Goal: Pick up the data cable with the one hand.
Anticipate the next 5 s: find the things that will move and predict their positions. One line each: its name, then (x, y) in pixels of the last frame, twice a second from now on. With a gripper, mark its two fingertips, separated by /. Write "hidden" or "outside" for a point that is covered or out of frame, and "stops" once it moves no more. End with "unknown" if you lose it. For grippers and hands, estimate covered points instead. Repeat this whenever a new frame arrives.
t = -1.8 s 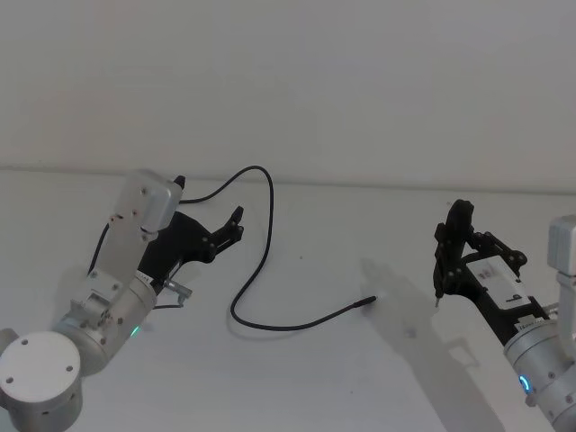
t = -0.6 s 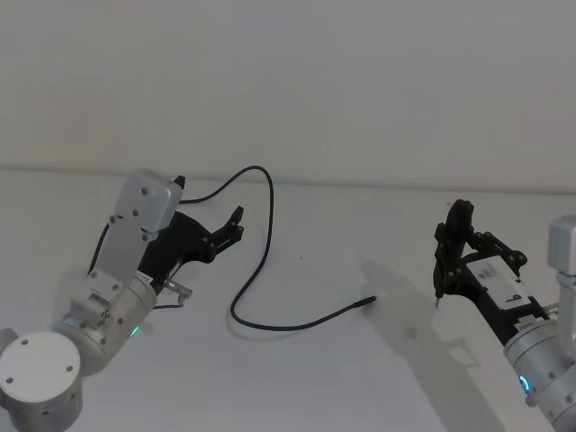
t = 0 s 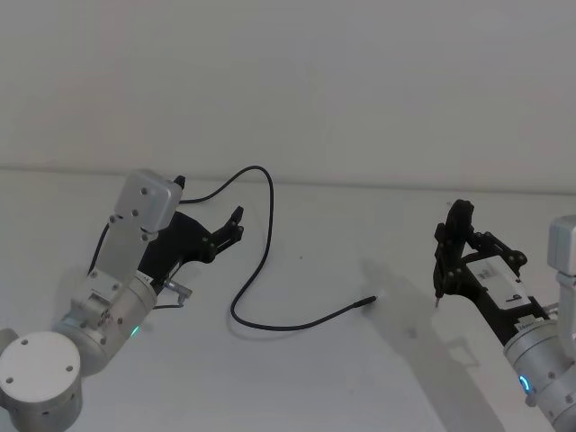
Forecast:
robot's left gripper: (182, 180)/(238, 211) (189, 181)/(242, 217) (209, 181)/(254, 230) (234, 196)/(264, 258) (241, 205)/(265, 271) (243, 209)/(264, 276) (243, 214)/(260, 283) (249, 233)/(258, 303) (258, 255)/(263, 326) (266, 275)/(271, 344) (277, 285)/(284, 351)

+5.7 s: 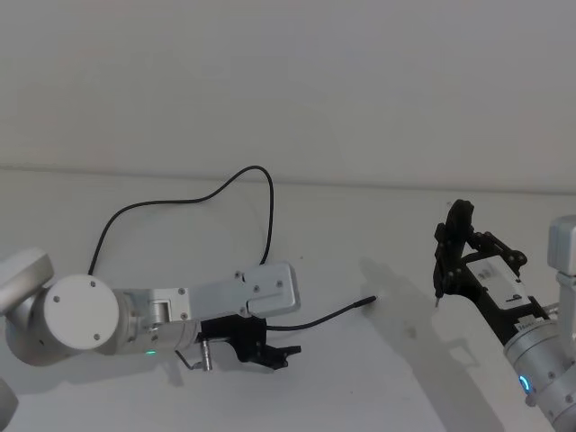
black data cable: (223, 255) (223, 254) (222, 253) (222, 253) (222, 252) (225, 253) (229, 254) (232, 252) (232, 247) stops
black electric screwdriver: (451, 247) (451, 247) (451, 247) (451, 245) (452, 243) (455, 231) (459, 210) (464, 191) (458, 184) (452, 177) (445, 182)
robot's left gripper: (285, 284)/(295, 348) (289, 291)/(298, 338) (291, 305)/(295, 322) (291, 312)/(291, 314) (291, 313)/(291, 315) (295, 304)/(295, 306) (302, 300)/(302, 302) (296, 274)/(296, 277) (277, 239)/(278, 241) (262, 216)/(263, 219) (256, 208)/(257, 210)
robot's right gripper: (442, 224)/(459, 220) (442, 224)/(459, 220) (442, 224)/(459, 220) (442, 224)/(459, 220) (442, 224)/(459, 220) (445, 209)/(463, 205) (456, 174)/(473, 171) (462, 159)/(478, 157) (456, 158)/(471, 158) (451, 144)/(466, 144) (444, 148)/(458, 148)

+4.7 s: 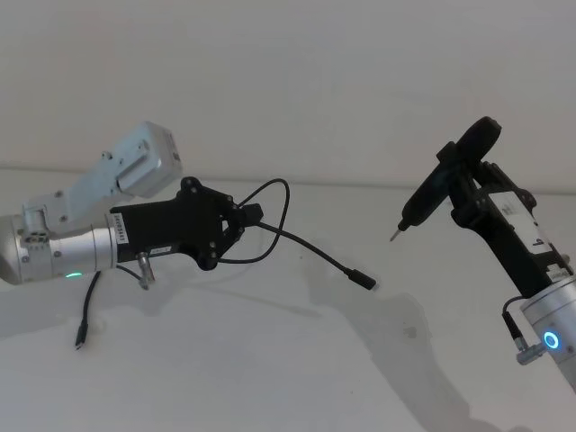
black electric screwdriver: (449, 174) (442, 188) (437, 203) (432, 218) (428, 226) (427, 228) (425, 227) (423, 227) (422, 229) stops
robot's left gripper: (259, 211)/(260, 214) (256, 207)/(257, 209) (257, 207)/(258, 209) (257, 206)/(258, 208) (260, 199)/(261, 201) (260, 192)/(261, 194) (260, 196)/(261, 198) stops
robot's right gripper: (449, 142)/(464, 143) (440, 156)/(454, 156) (437, 172)/(451, 171) (430, 188)/(444, 187) (424, 196)/(438, 196) (423, 198)/(436, 198) (420, 195)/(433, 195) (419, 197)/(432, 197) (418, 199)/(432, 199) stops

